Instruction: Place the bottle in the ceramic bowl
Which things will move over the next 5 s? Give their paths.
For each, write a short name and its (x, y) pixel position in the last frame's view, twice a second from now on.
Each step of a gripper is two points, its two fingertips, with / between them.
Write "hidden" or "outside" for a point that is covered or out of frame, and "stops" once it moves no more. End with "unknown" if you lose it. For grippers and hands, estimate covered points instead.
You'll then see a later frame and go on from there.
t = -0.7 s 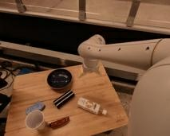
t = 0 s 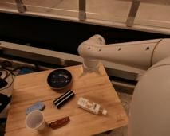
robot's right gripper: (80, 78)/(99, 75) (80, 78)/(99, 75) (80, 78)/(99, 75) (81, 82)/(99, 76) (82, 85)/(99, 78) (82, 90)/(99, 82) (82, 94)/(98, 85) (82, 99)/(98, 89) (82, 104)/(98, 95) (83, 109)/(98, 99) (83, 111)/(98, 101)

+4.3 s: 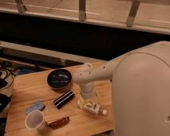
clear plastic bottle with white label: (91, 106) (90, 105) (89, 103) (88, 101) (86, 100) (85, 98) (84, 96) (83, 95) (81, 93) (80, 92) (80, 92)
robot's right gripper: (82, 108)/(97, 98) (83, 110)/(98, 100) (84, 111)/(98, 102) (89, 110)/(95, 106) (90, 107)/(93, 105) (90, 104)/(92, 102) (88, 96)/(90, 95) (85, 91)/(87, 89) (78, 96)/(88, 87) (74, 95)/(84, 86) (74, 85)/(78, 81)

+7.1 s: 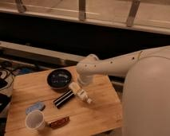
clear plastic bottle with white label: (80, 92) (80, 92) (81, 91) (81, 91) (82, 90) (82, 90) (83, 88) (83, 84) (78, 79) (72, 77) (65, 79)
robot's right gripper: (75, 94)/(90, 84) (77, 94)/(92, 85) (79, 96)/(93, 88) (77, 99)/(91, 92) (80, 98)/(88, 94) (84, 96)/(86, 95) (85, 93)/(86, 93) (86, 90)/(87, 89) (82, 83)/(83, 82) (73, 81)/(74, 80) (68, 84)/(69, 84)

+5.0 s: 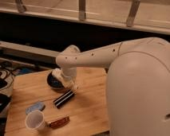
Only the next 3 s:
clear plastic bottle with white label: (65, 79) (62, 81) (59, 84) (58, 81) (59, 79) (60, 78) (59, 79)
robot's right gripper: (68, 84)/(69, 84) (65, 86)/(66, 85) (62, 89)/(63, 88) (61, 87)/(62, 86) (63, 84)/(64, 83) (65, 82)/(65, 82) (63, 84)/(64, 83)

